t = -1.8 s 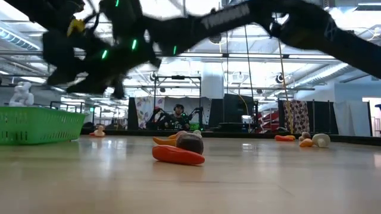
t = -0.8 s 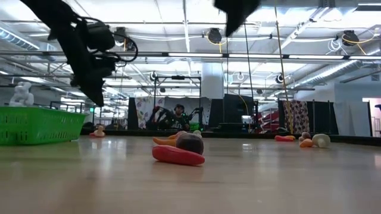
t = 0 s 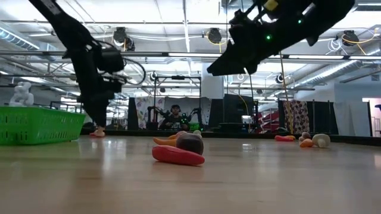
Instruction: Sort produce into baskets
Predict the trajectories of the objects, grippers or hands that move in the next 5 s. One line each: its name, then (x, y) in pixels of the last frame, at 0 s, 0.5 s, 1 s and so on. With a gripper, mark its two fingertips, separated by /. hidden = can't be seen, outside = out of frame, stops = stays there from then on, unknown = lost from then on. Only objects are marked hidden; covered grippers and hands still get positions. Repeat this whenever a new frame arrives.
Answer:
small tan mushroom: (99, 131) (113, 133) (113, 133) (113, 133) (113, 133) (114, 133) (100, 122) (86, 110) (70, 106) hidden hidden
red mini pepper: (96, 134) (86, 133) stops
robot's left gripper: (100, 126)/(104, 128) (113, 119)/(117, 121) (110, 127)/(115, 130) (111, 131)/(116, 134) (110, 135)/(115, 138) (110, 135)/(112, 136) (114, 106)/(115, 107) (83, 104)/(84, 104) (68, 108)/(69, 108) (60, 107)/(58, 107) (74, 101)/(72, 102)
robot's right gripper: (207, 73)/(211, 76) (208, 81)/(211, 84) (207, 79)/(210, 82) (208, 81)/(211, 84) (208, 80)/(211, 83) (208, 79)/(212, 85) (206, 60)/(208, 73) (210, 66)/(212, 78) (208, 66)/(211, 78) (208, 65)/(212, 78) (224, 77)/(229, 90)

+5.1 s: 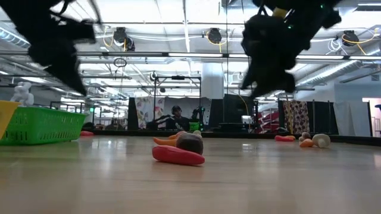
white mushroom: (321, 140) (321, 140) (321, 140) (323, 141) (303, 125) (227, 81) (115, 54) (50, 76) (51, 90) hidden hidden
robot's left gripper: (88, 94)/(86, 95) (135, 48)/(131, 46) (137, 61)/(133, 61) (138, 80)/(134, 82) (119, 63)/(118, 63) (116, 63)/(116, 64) (102, 60)/(108, 64) (96, 62)/(103, 67) (98, 64)/(104, 69) (99, 67)/(105, 71) (103, 76)/(107, 78)
robot's right gripper: (242, 90)/(248, 100) (301, 106)/(312, 107) (317, 134)/(325, 131) (321, 143)/(329, 141) (319, 137)/(320, 137) (203, 55)/(204, 58) (118, 59)/(120, 62) (47, 72)/(51, 74) (48, 88)/(55, 91) (56, 77)/(70, 83) (174, 67)/(177, 69)

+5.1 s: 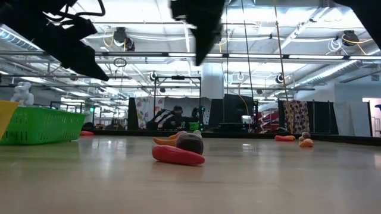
brown mushroom: (305, 137) (305, 137) (305, 137) (305, 137) (305, 137) (304, 137) (300, 130) (248, 94) (170, 69) (100, 74) (32, 84)
robot's left gripper: (105, 77)/(108, 79) (106, 81)/(109, 82) (107, 81)/(109, 81) (107, 85)/(109, 85) (107, 86)/(109, 87) (107, 87)/(109, 87) (107, 87)/(109, 87) (107, 87)/(109, 87) (106, 84)/(109, 86) (92, 83)/(98, 87) (87, 89)/(93, 93)
robot's right gripper: (196, 67)/(198, 66) (244, 66)/(249, 65) (275, 112)/(284, 110) (299, 133)/(308, 130) (301, 139)/(311, 137) (305, 144)/(313, 141) (300, 138)/(306, 137) (245, 99)/(250, 101) (163, 62)/(166, 68) (53, 64)/(62, 69) (21, 77)/(32, 81)

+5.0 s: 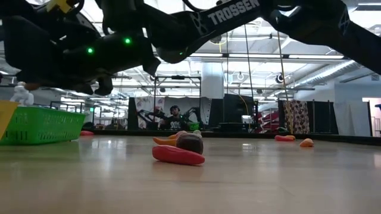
light brown mushroom: (183, 138) (183, 138) (183, 138) (183, 138) (186, 139) (188, 139) (188, 139) (189, 139) (142, 111) (80, 72) (42, 80)
robot's left gripper: (87, 89)/(93, 93) (87, 93)/(93, 97) (87, 93)/(93, 97) (90, 91)/(97, 95) (93, 89)/(99, 93) (94, 88)/(100, 92) (94, 90)/(100, 93) (95, 90)/(101, 93) (95, 90)/(101, 93) (94, 89)/(100, 93) (92, 90)/(98, 94)
robot's right gripper: (21, 77)/(32, 81) (37, 84)/(56, 89) (120, 63)/(132, 67) (170, 112)/(185, 112) (176, 149)/(193, 147) (181, 149)/(198, 146) (189, 150)/(208, 146) (192, 149)/(204, 146) (103, 91)/(110, 94) (62, 53)/(70, 58) (20, 71)/(31, 75)

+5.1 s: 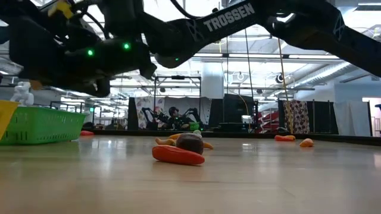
dark brown mushroom: (190, 145) (190, 145) (190, 145) (190, 145) (190, 145) (190, 145) (190, 145) (190, 145) (191, 146) (172, 135) (101, 90)
red mini pepper: (177, 155) (177, 155) (177, 155) (177, 155) (177, 155) (177, 155) (177, 155) (177, 155) (167, 157) (154, 160) (156, 160)
yellow basket: (5, 118) (5, 118) (5, 118) hidden hidden hidden (2, 107) stops
robot's right gripper: (21, 75)/(34, 80) (20, 78)/(46, 88) (57, 29)/(81, 49) outside outside (12, 94)/(12, 94) (142, 74)/(145, 78) (182, 106)/(186, 112) (191, 153)/(194, 147) (189, 147)/(191, 145) (63, 71)/(71, 74)

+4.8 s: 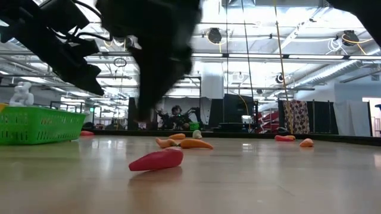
dark brown mushroom: (143, 117) (37, 49) hidden hidden hidden hidden hidden hidden hidden hidden hidden
robot's right gripper: (142, 115)/(146, 115) (23, 37)/(33, 41) (40, 65)/(50, 69) (49, 69)/(68, 75) (162, 77)/(166, 80) (186, 96)/(192, 97) (197, 129)/(206, 128) (189, 141)/(199, 140) (188, 141)/(197, 140) (189, 141)/(194, 139) (187, 139)/(190, 137)

